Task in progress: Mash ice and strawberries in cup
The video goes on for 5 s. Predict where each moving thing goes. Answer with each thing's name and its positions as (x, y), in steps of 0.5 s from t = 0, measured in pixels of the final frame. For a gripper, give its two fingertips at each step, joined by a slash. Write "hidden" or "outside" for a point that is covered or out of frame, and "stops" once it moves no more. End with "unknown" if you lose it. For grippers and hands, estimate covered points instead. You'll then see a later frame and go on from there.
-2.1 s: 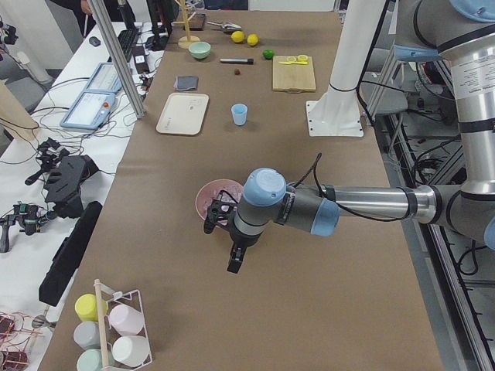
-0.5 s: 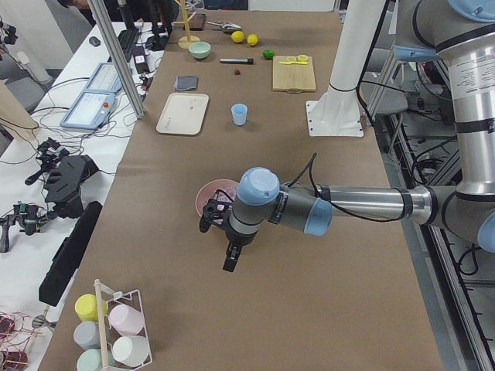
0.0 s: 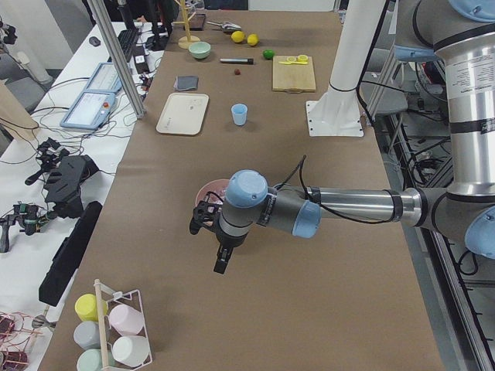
robot's left gripper: (219, 269)/(228, 242) (217, 270)/(226, 243) (212, 265)/(222, 238) (206, 260)/(216, 233) (204, 254)/(216, 228) (206, 251)/(218, 226) (206, 234)/(216, 209) (204, 196)/(212, 174) (211, 192)/(217, 172) (213, 201)/(218, 182) (215, 205)/(220, 186)

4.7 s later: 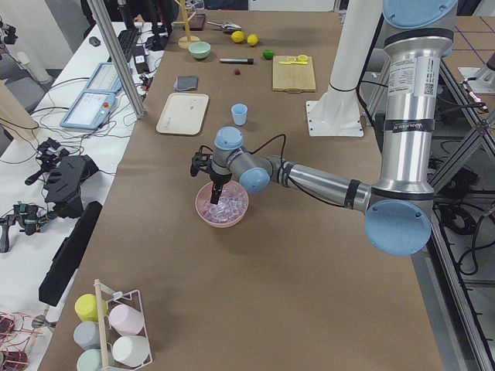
clear ice cube: (224, 208) (224, 208) (224, 208) (224, 208) (224, 208) (224, 208) (225, 207) (223, 204) (218, 194) (211, 174) (223, 137)
robot's left gripper: (214, 203)/(219, 184) (216, 206)/(221, 187) (220, 211)/(224, 192) (223, 213)/(227, 195) (222, 214)/(227, 195) (223, 211)/(228, 194) (224, 208)/(227, 199) (223, 205)/(225, 198) (217, 199)/(219, 192) (208, 177)/(211, 169) (213, 132)/(214, 125)

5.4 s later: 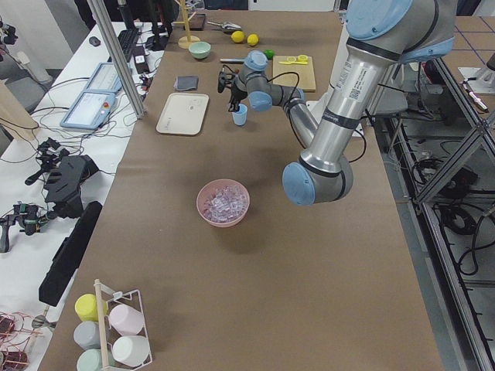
robot's left gripper: (228, 113)/(229, 106) (240, 106)/(240, 100) (240, 107)/(240, 101) (239, 110)/(239, 100) (234, 110)/(236, 95) (220, 131)/(225, 117) (220, 168)/(225, 153) (228, 201)/(231, 182) (225, 213)/(227, 194) (228, 212)/(230, 193) (232, 212)/(234, 193)

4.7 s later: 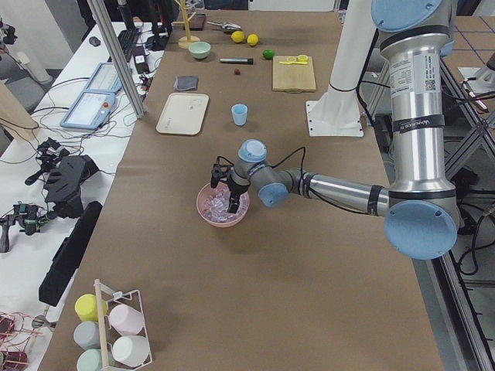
clear ice cube: (237, 207) (237, 207) (237, 207) (237, 207) (236, 203) (219, 173) (199, 140) (214, 126) (230, 112) (239, 104) hidden
robot's left gripper: (229, 212)/(232, 192) (232, 212)/(234, 193) (233, 212)/(235, 195) (234, 208)/(235, 202) (234, 204)/(235, 198) (216, 193)/(217, 186) (195, 142)/(196, 136) (215, 107)/(215, 102) (232, 102)/(232, 98) (239, 109)/(239, 105) (240, 112)/(241, 102)

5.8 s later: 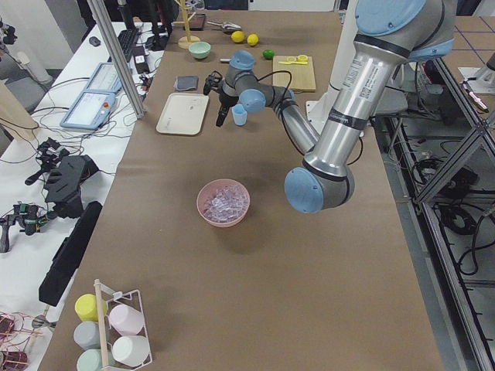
clear ice cube: (213, 206) (213, 206) (213, 206) (213, 206) (213, 206) (213, 206) (213, 206) (213, 206) (213, 206) (207, 194) (202, 183)
robot's left gripper: (217, 128)/(223, 113) (210, 157)/(221, 142) (209, 188)/(223, 172) (214, 202)/(226, 187) (215, 207)/(226, 192) (215, 207)/(226, 194) (214, 207)/(224, 195) (215, 209)/(224, 196) (216, 208)/(223, 199) (219, 205)/(222, 201) (212, 190)/(215, 186)

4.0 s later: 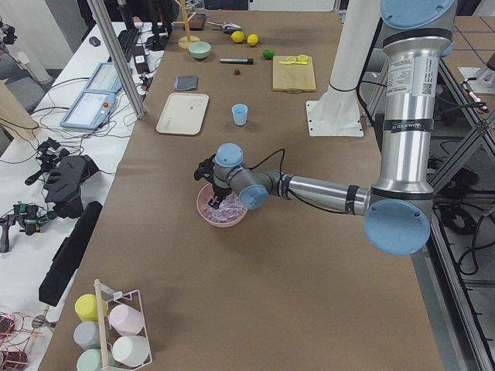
clear ice cube: (213, 206) (207, 195) (202, 183) (207, 162) (221, 132) (234, 104) hidden hidden hidden hidden hidden
robot's left gripper: (216, 208)/(223, 199) (219, 205)/(221, 201) (212, 191)/(215, 187) (196, 146)/(198, 141) (214, 111)/(215, 107) (234, 104)/(235, 100) (240, 107)/(240, 103) (238, 112)/(241, 99) (220, 115)/(225, 100) (196, 146)/(205, 129) (194, 163)/(204, 146)
robot's right gripper: (251, 2)/outside (251, 2)/outside (250, 1)/outside (249, 1)/outside (249, 1)/outside (248, 0)/outside (248, 0)/outside outside outside (232, 18)/(231, 13) (230, 51)/(228, 46)

